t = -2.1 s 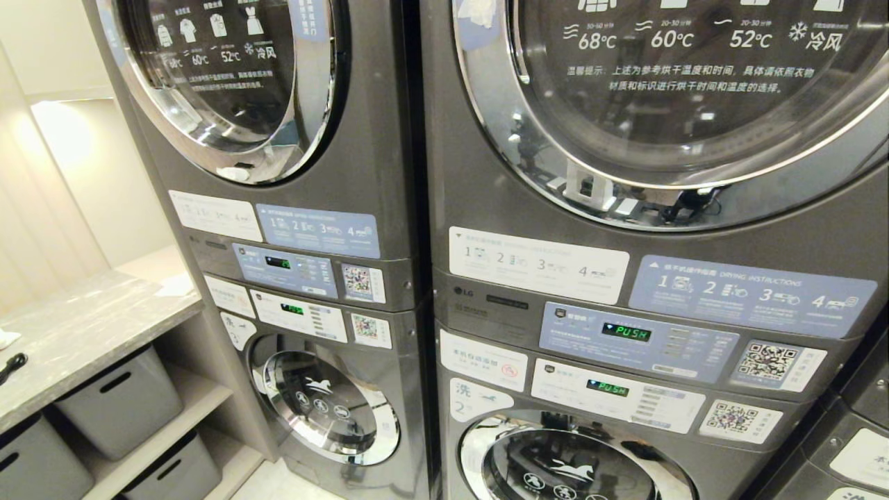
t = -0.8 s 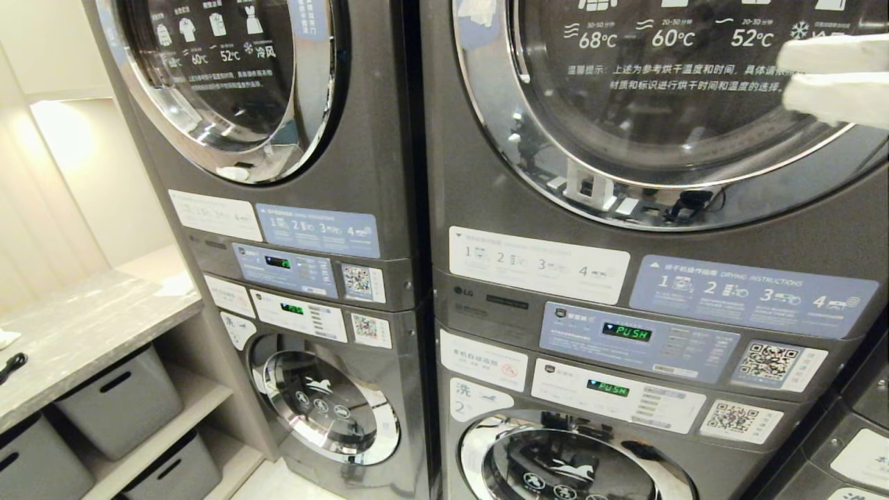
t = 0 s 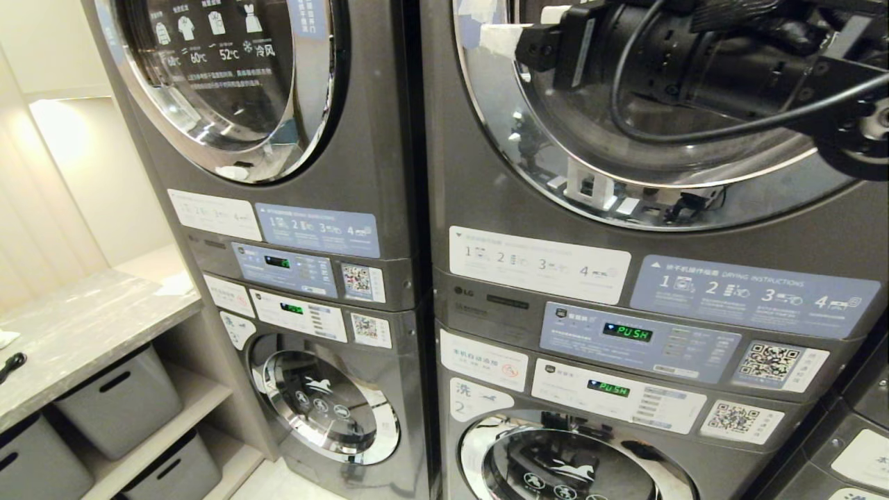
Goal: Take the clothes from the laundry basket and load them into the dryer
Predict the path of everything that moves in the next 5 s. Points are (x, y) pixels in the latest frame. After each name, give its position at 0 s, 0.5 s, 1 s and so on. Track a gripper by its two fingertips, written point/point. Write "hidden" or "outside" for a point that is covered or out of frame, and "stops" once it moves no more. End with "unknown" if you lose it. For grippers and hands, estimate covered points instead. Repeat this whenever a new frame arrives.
round glass dryer door: (688, 76) (688, 76) (687, 77) (687, 77) (685, 78) (679, 82) stops
right gripper: (481, 39)/(536, 15) (445, 75)/(511, 49) (444, 81)/(511, 56) (445, 84)/(512, 61) (446, 86)/(513, 64) (449, 76)/(513, 50) (465, 67)/(521, 39) (543, 63)/(568, 33) (517, 42)/(554, 13) (471, 59)/(513, 30) (459, 52)/(502, 25)

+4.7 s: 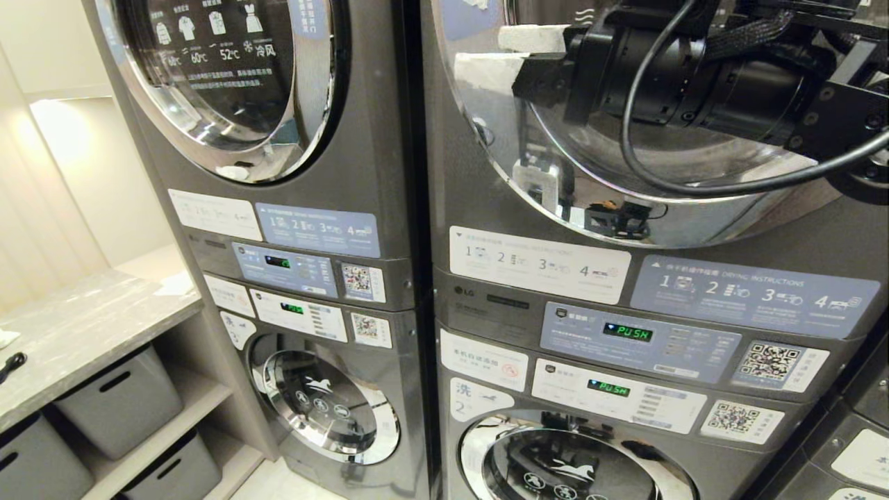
round glass dryer door: (674, 87) (675, 86) (675, 86) (674, 87) (671, 93) (679, 100) (687, 108) (699, 116) (710, 120) (725, 127) (743, 136)
right gripper: (457, 69)/(500, 39) (460, 39)/(505, 14) (468, 47)/(513, 21) (464, 67)/(513, 38) (474, 86)/(521, 54) outside outside outside (831, 128)/(864, 83) outside outside

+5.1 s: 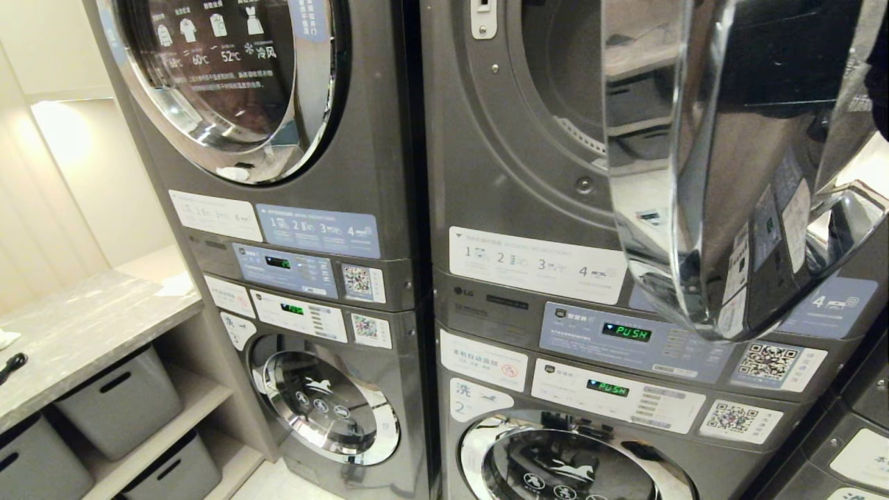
round glass dryer door: (747, 139) (768, 147) (781, 151) (784, 153) (782, 153) (782, 153) (782, 153) (782, 153) (782, 153) (759, 150) (642, 137)

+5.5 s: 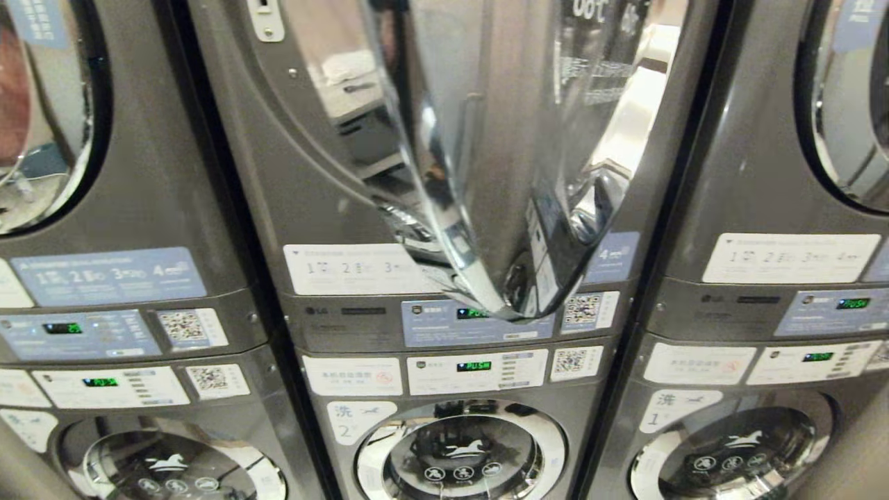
round glass dryer door: (517, 122) (437, 122) (424, 122) (293, 119) (218, 116) (169, 112) (160, 111) (160, 111) (160, 111) (161, 117) (168, 132)

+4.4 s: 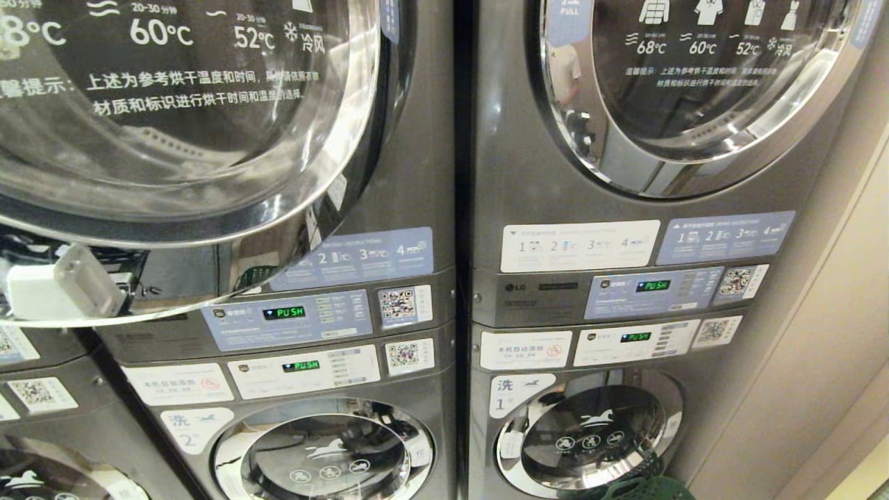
round glass dryer door: (160, 114) (167, 129) (174, 146) (176, 155) (188, 155) (214, 142) (240, 130) (252, 125) (268, 125) (444, 111) (611, 93)
left gripper: outside outside outside outside outside outside outside outside (236, 199)/(229, 181) (315, 162)/(308, 144) (318, 181)/(312, 165)

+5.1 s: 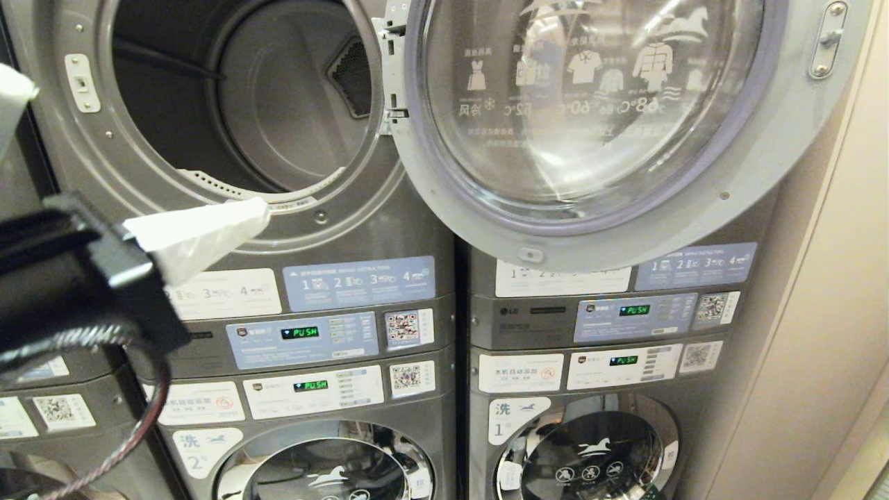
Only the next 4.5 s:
round glass dryer door: (611, 90) (598, 86) (608, 90) (611, 90) (611, 90) (611, 90) (611, 86) (610, 81) (611, 75) (612, 69)
left gripper: (268, 218)/(261, 203) (97, 467)/(87, 453) outside outside outside outside outside outside outside outside

